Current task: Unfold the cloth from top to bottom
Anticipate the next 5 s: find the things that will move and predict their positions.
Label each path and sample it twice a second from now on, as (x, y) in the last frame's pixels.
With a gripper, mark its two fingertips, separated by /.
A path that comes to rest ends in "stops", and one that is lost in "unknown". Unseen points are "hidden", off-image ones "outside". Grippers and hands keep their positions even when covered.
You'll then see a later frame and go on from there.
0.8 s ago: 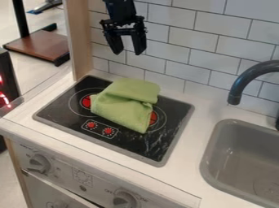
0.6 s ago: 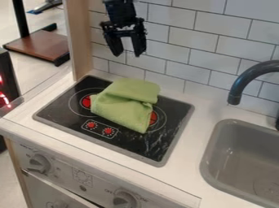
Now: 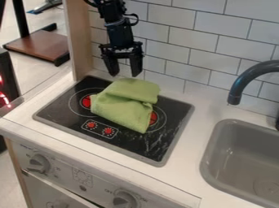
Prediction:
green cloth: (127, 104) (127, 104) (127, 105) (127, 105) (127, 102) (125, 102) (115, 107) (106, 111) (102, 114) stops
black robot gripper: (114, 76)/(135, 76) (114, 79)/(134, 80) (119, 85)/(130, 87) (122, 87)/(129, 89) (124, 80)/(131, 83) (119, 76)/(125, 79) (100, 85)/(105, 89) (82, 95)/(86, 99) (73, 107)/(76, 112) (68, 107)/(75, 114) (68, 99)/(78, 107)

